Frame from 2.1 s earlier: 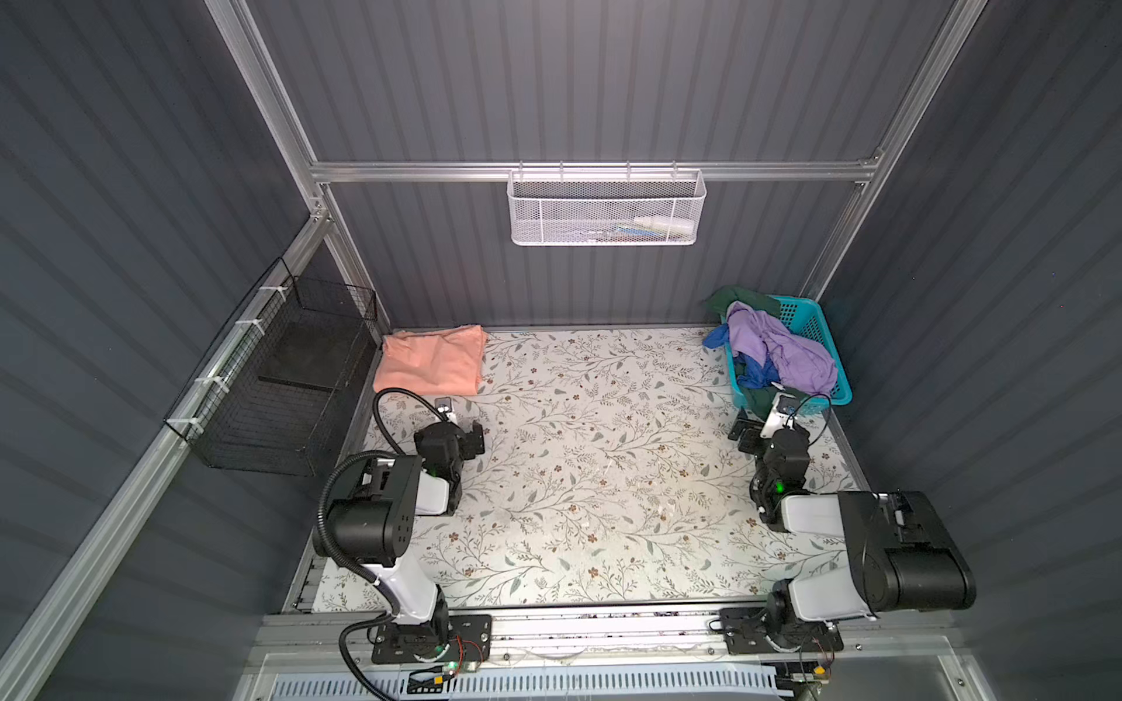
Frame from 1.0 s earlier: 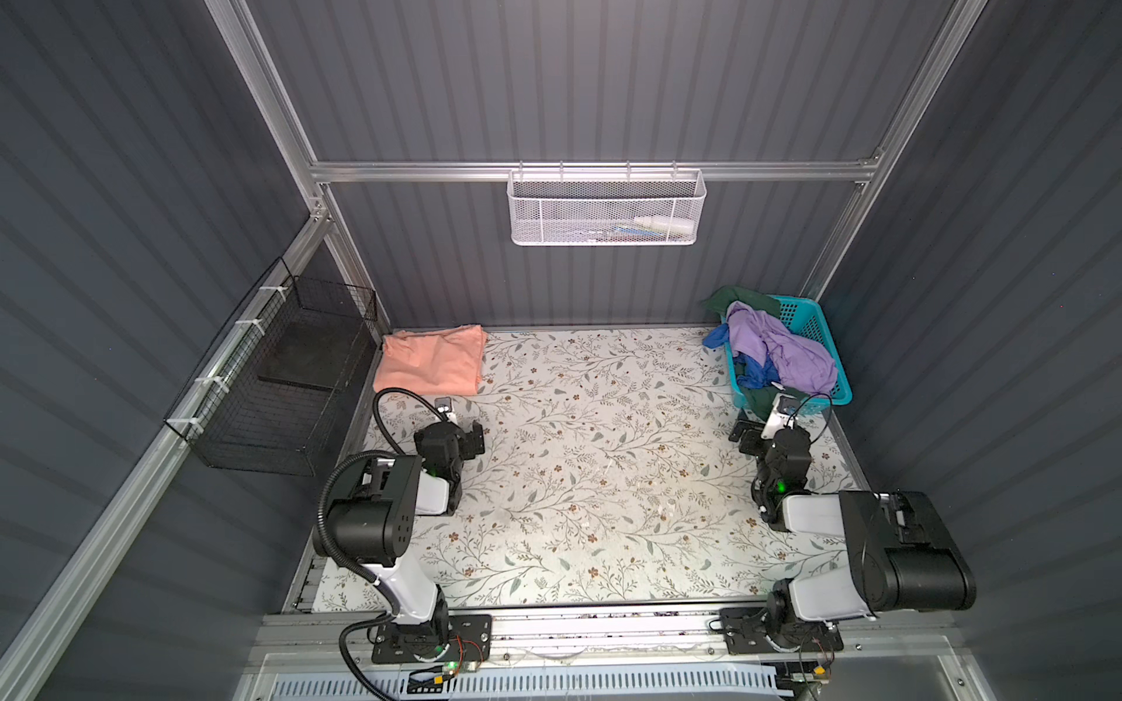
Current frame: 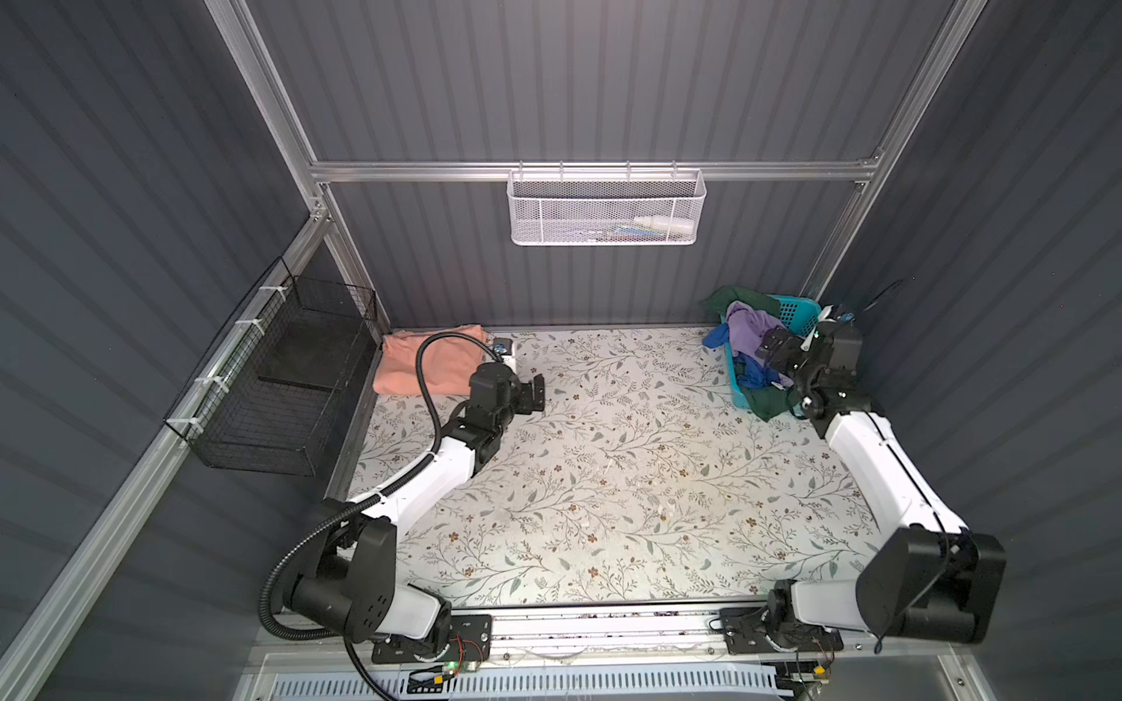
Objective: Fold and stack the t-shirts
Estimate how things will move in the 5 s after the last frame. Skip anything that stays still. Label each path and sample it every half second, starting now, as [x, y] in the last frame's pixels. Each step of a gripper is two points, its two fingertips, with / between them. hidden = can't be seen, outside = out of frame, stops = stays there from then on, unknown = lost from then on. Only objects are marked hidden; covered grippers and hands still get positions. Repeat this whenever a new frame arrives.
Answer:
purple t-shirt: [782, 350] [782, 350] [778, 349] [778, 349] [778, 349] [778, 349] [773, 345] [764, 355] [754, 362] [742, 358] [737, 352]
robot's left gripper: [497, 375]/[541, 378] [563, 386]/[603, 393] [560, 391]/[600, 398] [557, 393]/[597, 399] [557, 393]/[597, 399] [557, 394]/[597, 399] [557, 394]/[597, 399] [558, 394]/[598, 399] [560, 397]/[599, 401] [562, 395]/[602, 400] [571, 391]/[609, 396]
robot's right gripper: [765, 334]/[804, 355] [754, 337]/[775, 353] [751, 343]/[762, 352] [753, 345]/[759, 349] [757, 342]/[762, 346] [761, 343]/[761, 344] [786, 338]/[787, 339] [770, 345]/[771, 345] [730, 384]/[753, 393] [745, 350]/[770, 362] [751, 330]/[763, 336]

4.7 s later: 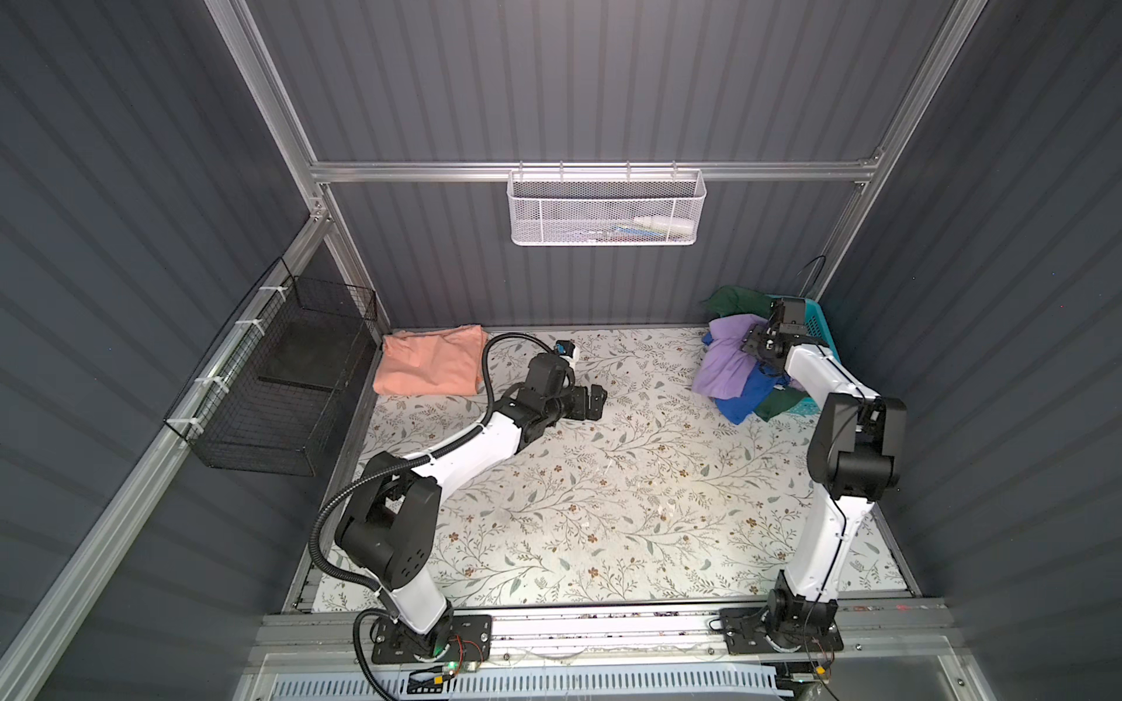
purple t-shirt: [738, 356] [736, 349] [720, 341] [703, 333] [627, 388] [586, 433] [586, 433] [557, 421] [535, 415] [528, 417] [550, 422]
robot's left gripper: [567, 390]/[606, 395] [571, 392]/[609, 397] [573, 392]/[611, 397] [558, 392]/[598, 396] [497, 389]/[544, 384] [532, 413]/[573, 414] [547, 423]/[549, 423] [545, 362]/[546, 362] [532, 323]/[533, 323] [524, 335]/[525, 336] [509, 338]/[510, 338]
robot's right gripper: [746, 340]/[772, 354] [759, 331]/[760, 331] [759, 334]/[760, 334] [714, 283]/[715, 283] [595, 367]/[615, 365] [647, 422]/[675, 427] [651, 465]/[676, 472] [650, 459]/[674, 465] [596, 447]/[621, 450] [582, 440]/[588, 440] [613, 431]/[614, 431]

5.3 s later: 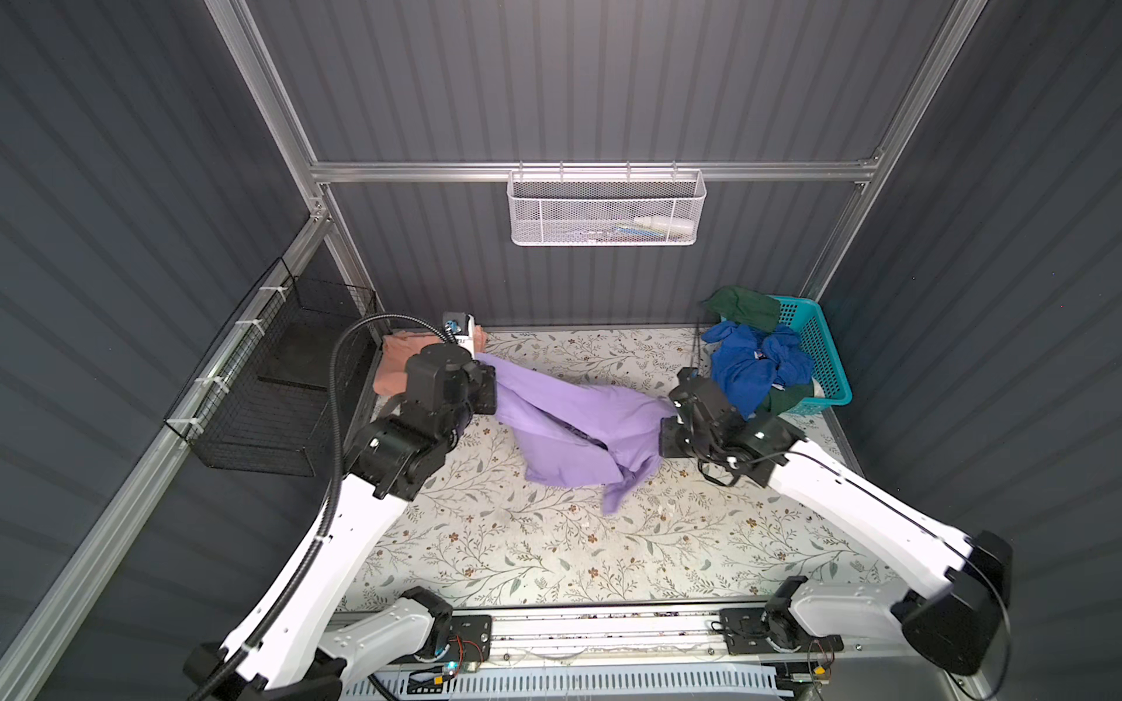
purple t-shirt: [580, 429] [604, 437] [608, 480] [606, 472] [605, 466] [605, 466] [605, 466] [608, 463] [617, 449] stops
robot's left gripper: [475, 364]/[477, 364] [458, 377]/[460, 377] [491, 408]/[493, 408] [530, 380]/[531, 380] [502, 363]/[542, 363] [534, 426]/[570, 426] [534, 423]/[568, 423] [534, 422]/[568, 423] [534, 428]/[567, 429] [571, 460]/[603, 467] [586, 490]/[609, 497]
robot's right gripper: [665, 432]/[666, 432] [735, 427]/[736, 427] [714, 467]/[716, 468] [685, 438]/[689, 439] [672, 432]/[696, 438] [654, 461]/[669, 464] [652, 441]/[660, 442] [656, 423]/[656, 423] [665, 346]/[682, 350] [680, 395]/[718, 407] [689, 483]/[719, 498]

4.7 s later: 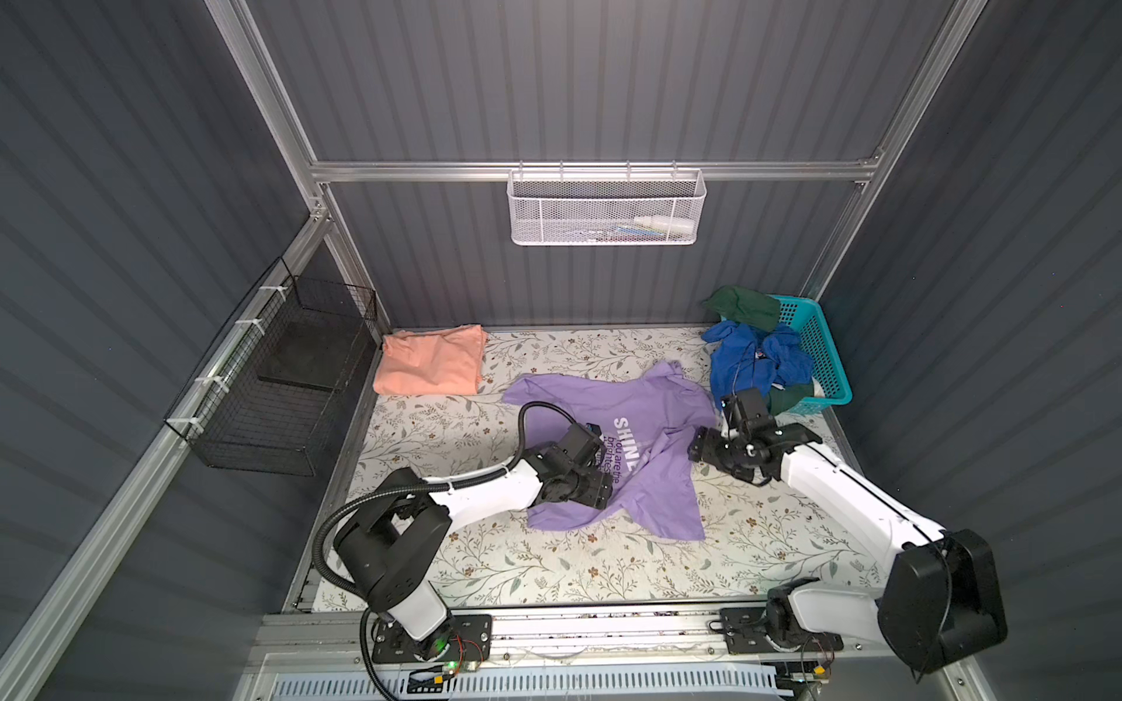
purple t-shirt: [617, 449] [617, 449] [617, 449] [612, 449] [605, 366] [592, 456] [592, 433] [579, 411] stops
robot's left gripper: [578, 482]/[610, 491] [593, 492]/[595, 492] [569, 476]/[570, 476] [498, 435]/[499, 435] [467, 358]/[468, 357] [462, 509]/[463, 508] [481, 420]/[482, 419] [459, 411]/[459, 410] [456, 454]/[478, 439] [505, 458]/[532, 446] [510, 451]/[537, 441]
robot's right gripper: [688, 448]/[722, 462] [683, 483]/[709, 497] [684, 479]/[685, 480] [691, 452]/[691, 452] [726, 361]/[726, 361] [714, 520]/[715, 520] [683, 410]/[683, 410] [733, 412]/[733, 412] [649, 468]/[670, 474] [597, 436]/[620, 441] [603, 442]/[618, 445]

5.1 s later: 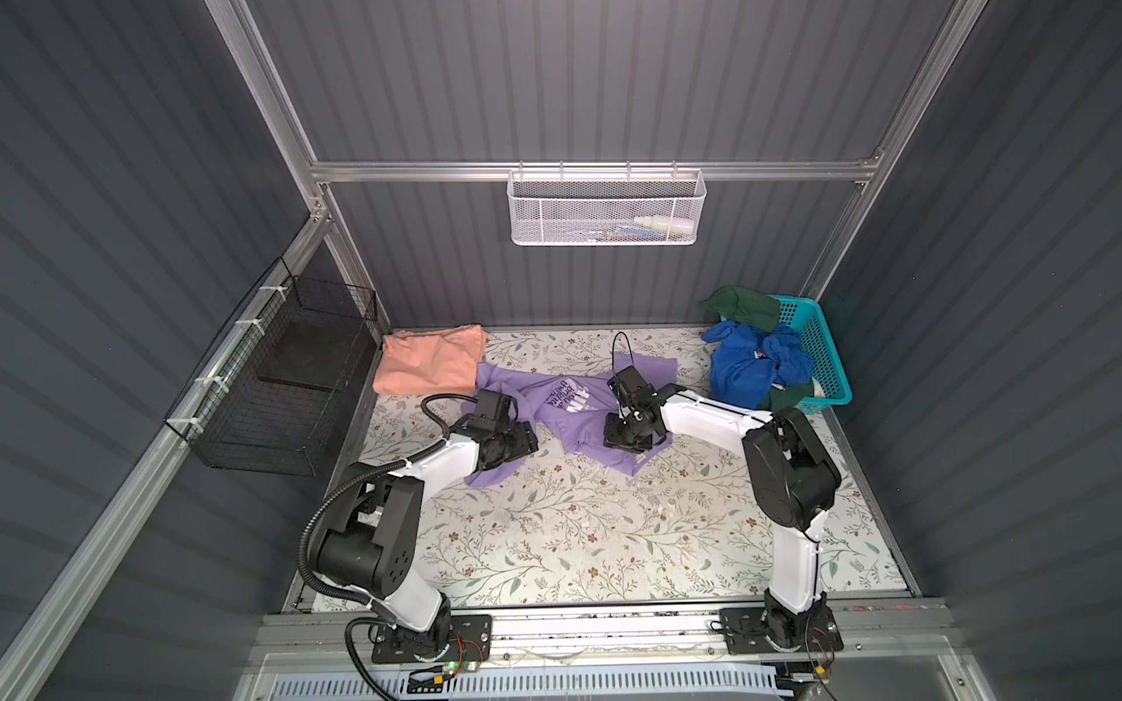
purple t-shirt: [575, 415] [575, 415] [575, 415] [577, 418] [581, 422] [585, 424] [589, 427] [594, 434] stops
robot's left gripper: [510, 451]/[537, 440] [510, 450]/[537, 440] [500, 449]/[525, 440] [488, 441]/[513, 433] [508, 450]/[528, 442] [514, 444]/[515, 444] [470, 418]/[471, 417] [467, 432]/[482, 424] [500, 459]/[517, 452] [533, 500]/[549, 495] [541, 501]/[542, 501]
robot's right gripper: [603, 444]/[618, 447] [604, 447]/[616, 450] [617, 441]/[618, 441] [650, 425]/[650, 425] [671, 430]/[671, 431] [684, 430]/[685, 430] [748, 461]/[749, 461] [749, 471]/[750, 472] [730, 461]/[731, 461] [723, 459]/[723, 460] [720, 459]/[721, 459]

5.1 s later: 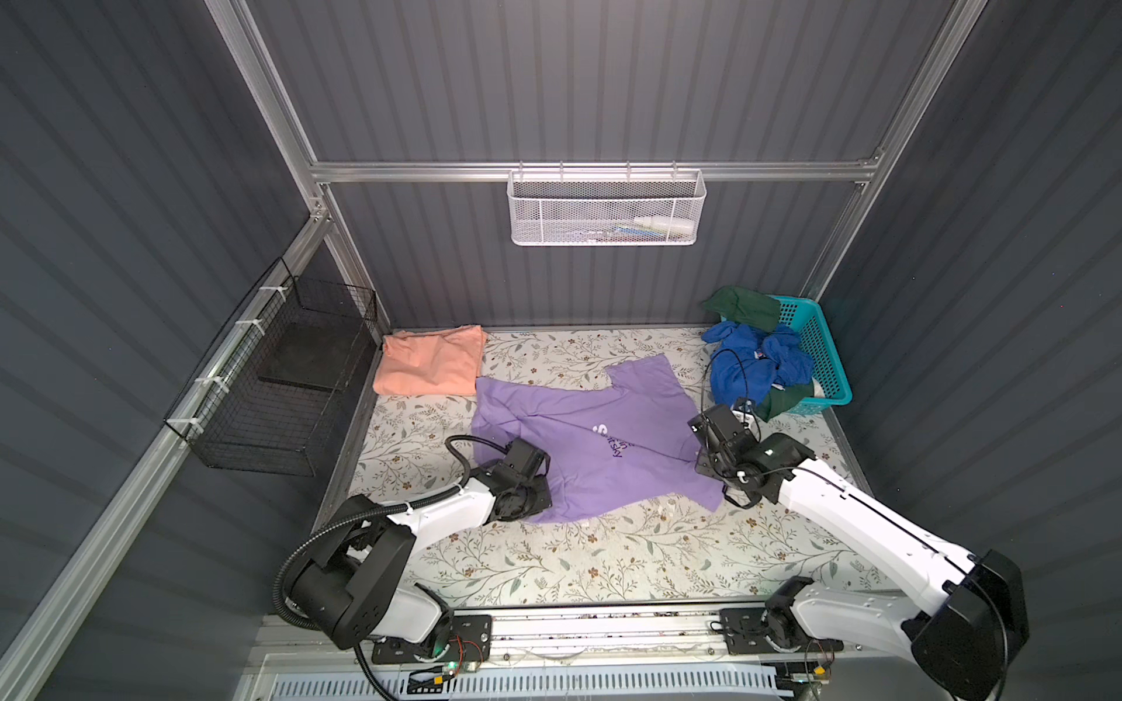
purple t-shirt: [596, 442] [603, 426] [608, 363] [591, 426] [600, 457] stops
robot's left gripper: [540, 501]/[541, 501] [502, 420]/[503, 419] [479, 328]/[480, 328] [477, 488]/[479, 488] [459, 506]/[478, 495] [474, 505]/[491, 497] [493, 476]/[494, 475] [486, 471]/[490, 470] [479, 502]/[485, 498] [465, 496]/[495, 480] [473, 406]/[506, 393]
robot's right gripper: [719, 457]/[720, 458] [705, 390]/[705, 390] [752, 317]/[753, 317] [744, 495]/[745, 495] [738, 534]/[745, 538] [705, 463]/[743, 481] [663, 434]/[696, 444] [649, 436]/[680, 444] [650, 437]/[680, 444] [645, 416]/[683, 425] [639, 362]/[671, 370]

